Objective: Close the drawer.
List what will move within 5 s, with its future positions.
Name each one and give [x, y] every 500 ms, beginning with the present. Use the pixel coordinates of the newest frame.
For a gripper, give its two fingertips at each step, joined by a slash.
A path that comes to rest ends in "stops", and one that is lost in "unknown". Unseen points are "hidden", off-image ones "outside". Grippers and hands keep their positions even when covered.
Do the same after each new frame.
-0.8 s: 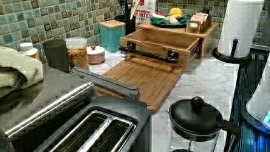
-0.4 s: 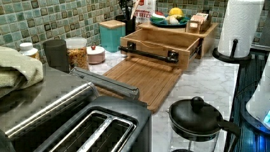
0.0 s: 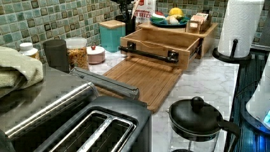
wooden drawer with black handle: [159, 48] [159, 48] [159, 48] [159, 48] [159, 48] [159, 48] [160, 47] [162, 46] [165, 45] [169, 42] [170, 41]
black robot gripper: [126, 20]/[128, 19] [130, 34]/[132, 33] [134, 48]/[137, 47] [137, 59]/[140, 58] [132, 56]/[135, 55] [137, 57]/[140, 56] [142, 58]/[145, 58] [146, 56]/[149, 56] [151, 52]/[154, 52] [159, 46]/[161, 46] [160, 46]/[162, 45]

